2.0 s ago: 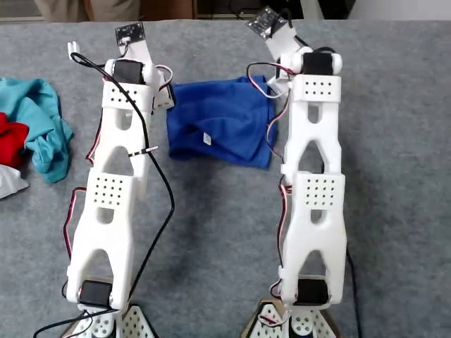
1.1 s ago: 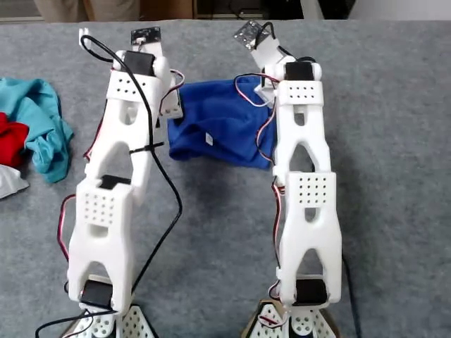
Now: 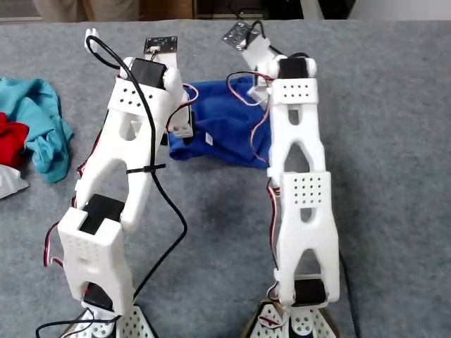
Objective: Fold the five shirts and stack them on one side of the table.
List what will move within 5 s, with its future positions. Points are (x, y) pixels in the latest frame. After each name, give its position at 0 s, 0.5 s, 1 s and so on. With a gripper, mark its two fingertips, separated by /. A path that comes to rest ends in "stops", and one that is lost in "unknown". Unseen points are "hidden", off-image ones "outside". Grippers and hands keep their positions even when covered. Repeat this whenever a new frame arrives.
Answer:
blue shirt: (222, 120) (222, 120) (222, 120) (221, 113) stops
left gripper: (163, 144)/(188, 143) (163, 144)/(188, 143) (158, 143)/(183, 141) (156, 142)/(180, 140) (156, 142)/(180, 140) (163, 140)/(187, 136) (177, 133)/(199, 126) (168, 124)/(188, 114) (160, 116)/(179, 105) (156, 115)/(174, 104) (156, 115)/(174, 104)
right gripper: (280, 102)/(265, 112) (273, 107)/(259, 117) (270, 109)/(262, 115) (269, 98)/(264, 102) (271, 86)/(263, 93) (275, 94)/(263, 103) (279, 107)/(266, 116) (283, 113)/(268, 120) (285, 118)/(269, 124) (280, 122)/(263, 126) (278, 126)/(263, 130)

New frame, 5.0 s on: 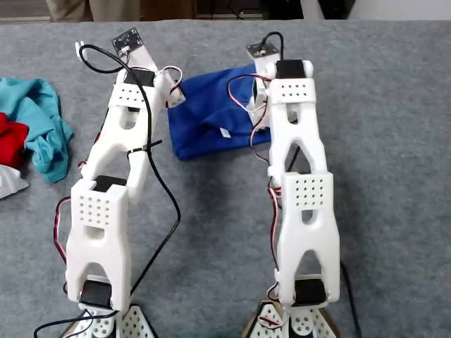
left gripper: (156, 115)/(174, 104) (155, 113)/(174, 102) (155, 111)/(173, 100) (155, 111)/(173, 100) (155, 111)/(173, 100) (155, 111)/(173, 100) (155, 111)/(173, 100) (155, 111)/(173, 100) (158, 111)/(175, 100) (161, 115)/(174, 107) (160, 121)/(167, 117)
right gripper: (278, 127)/(262, 130) (285, 121)/(271, 125) (287, 118)/(272, 123) (279, 123)/(263, 127) (273, 127)/(261, 130) (274, 125)/(266, 127) (287, 116)/(281, 118) (294, 114)/(285, 115) (292, 120)/(277, 122) (275, 129)/(262, 131) (275, 128)/(267, 130)

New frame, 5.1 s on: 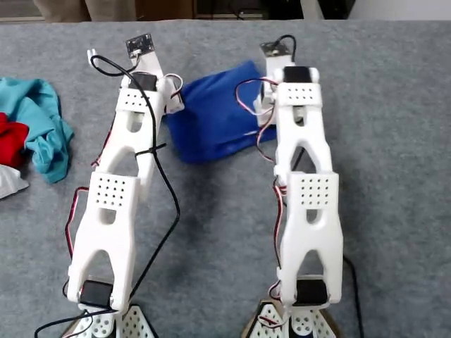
blue shirt: (221, 113) (218, 119) (214, 125) (212, 133) (209, 141) (207, 146) stops
left gripper: (159, 123)/(166, 120) (160, 133)/(167, 131) (160, 143)/(168, 141) (163, 149)/(174, 148) (161, 148)/(183, 146) (154, 142)/(183, 139) (126, 131)/(155, 124) (113, 127)/(142, 119) stops
right gripper: (277, 127)/(270, 129) (301, 114)/(289, 114) (324, 100)/(307, 100) (337, 97)/(317, 97) (329, 112)/(310, 111) (309, 123)/(286, 120) (277, 121)/(258, 112) (265, 128)/(247, 120) (257, 127)/(243, 120) (252, 126)/(245, 123) (259, 125)/(252, 122)

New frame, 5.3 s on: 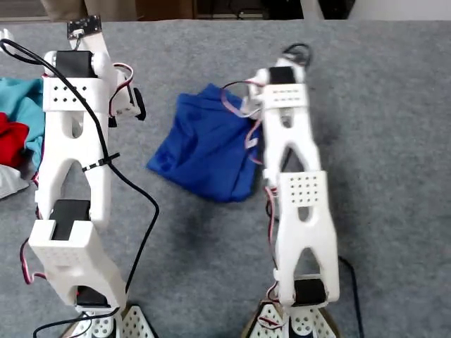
blue shirt: (211, 145) (311, 139) (405, 192) (446, 253) (450, 268) stops
left gripper: (113, 127)/(142, 119) (113, 127)/(142, 119) (113, 127)/(142, 119) (113, 127)/(142, 119) (113, 127)/(142, 119) (113, 127)/(142, 119) (81, 128)/(105, 118) outside outside outside outside
right gripper: (263, 125)/(256, 122) (366, 133)/(360, 129) outside outside outside outside outside outside (375, 85)/(353, 80) (348, 85)/(322, 82) (335, 96)/(310, 94)

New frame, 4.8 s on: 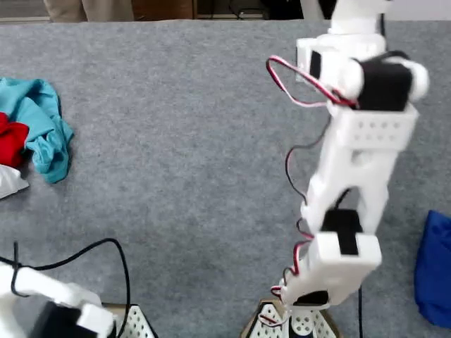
white shirt: (0, 183) (0, 180) (14, 172) (43, 157) (72, 143) (84, 152) (92, 166) (101, 177) (108, 184) (113, 186) (112, 186)
red shirt: (4, 139) (4, 139) (4, 138) (5, 134) (6, 131) stops
left gripper: outside outside outside outside (68, 124)/(75, 118) (83, 134)/(93, 127) (100, 145)/(114, 137) (97, 166)/(123, 156) (87, 176)/(122, 163) (81, 151)/(113, 131) (60, 164)/(85, 151)
right gripper: (335, 92)/(310, 90) (335, 103)/(309, 103) (334, 110)/(309, 109) (334, 110)/(309, 109) (334, 110)/(309, 109) (309, 104)/(285, 106) (281, 97)/(257, 102) (255, 100)/(232, 106) (233, 106)/(211, 114) (223, 109)/(201, 117) (221, 110)/(199, 118)

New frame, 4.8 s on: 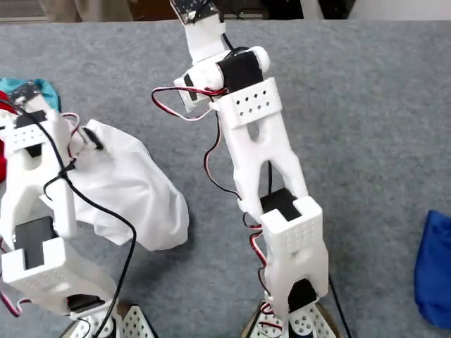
white shirt: (113, 186) (111, 186) (97, 198) (96, 202) (97, 205) (98, 205) (98, 205) (99, 204) (116, 200) (123, 198) (122, 199)
left gripper: (73, 162)/(102, 148) (44, 166)/(66, 154) (5, 180)/(11, 175) (1, 185)/(7, 181) (3, 190)/(12, 184) (4, 192)/(13, 186) (4, 193)/(13, 187) (4, 193)/(13, 188) (30, 191)/(39, 187) (68, 182)/(79, 180) (48, 199)/(58, 197)
right gripper: (221, 110)/(199, 118) (221, 110)/(199, 118) (184, 135)/(163, 144) (171, 157)/(151, 168) (162, 179)/(144, 193) (155, 183)/(139, 197) (150, 174)/(134, 186) (145, 166)/(130, 176) (208, 111)/(187, 117) (227, 111)/(205, 116) (156, 144)/(138, 153)

